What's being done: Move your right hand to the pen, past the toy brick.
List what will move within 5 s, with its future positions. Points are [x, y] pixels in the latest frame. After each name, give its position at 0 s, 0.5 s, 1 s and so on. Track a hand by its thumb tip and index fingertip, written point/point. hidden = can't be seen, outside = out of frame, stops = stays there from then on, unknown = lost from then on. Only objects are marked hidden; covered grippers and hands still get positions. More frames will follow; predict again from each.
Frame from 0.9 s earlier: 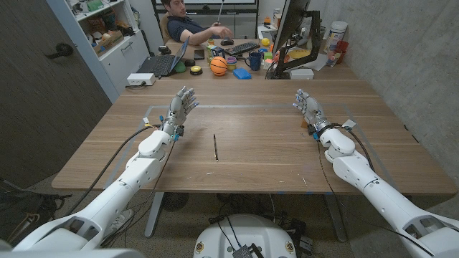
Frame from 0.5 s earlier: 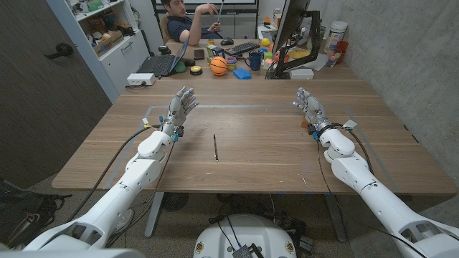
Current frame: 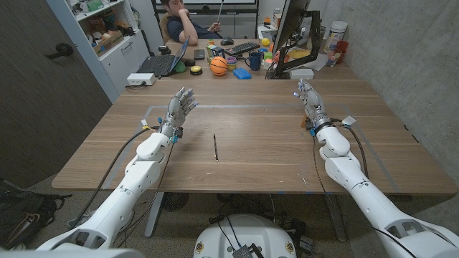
left robot hand: [180, 97]/[183, 88] [179, 98]/[182, 88] [178, 98]/[181, 89] [178, 99]/[181, 89] [177, 100]/[180, 90] [177, 100]/[180, 90] [177, 100]/[180, 90] [177, 100]/[180, 90] [175, 101]/[179, 91] [174, 102]/[178, 92] [173, 104]/[176, 94]
right robot hand: [294, 94]/[301, 80] [292, 79]/[298, 65] [288, 70]/[292, 54] [278, 61]/[281, 47] [264, 60]/[264, 49] [248, 67]/[247, 55] [233, 79]/[229, 65] [219, 95]/[215, 78] [210, 108]/[205, 91] [206, 117]/[200, 101] [203, 125]/[196, 110]

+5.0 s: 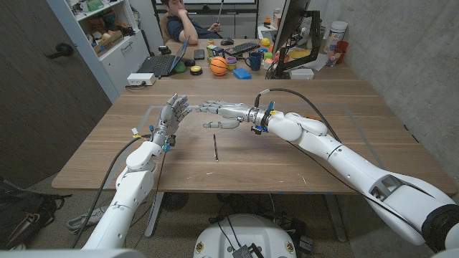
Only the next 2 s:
right robot hand: [203, 125]/[196, 110] [203, 133]/[195, 118] [202, 140]/[193, 126] [202, 143]/[194, 130] [203, 144]/[195, 133]

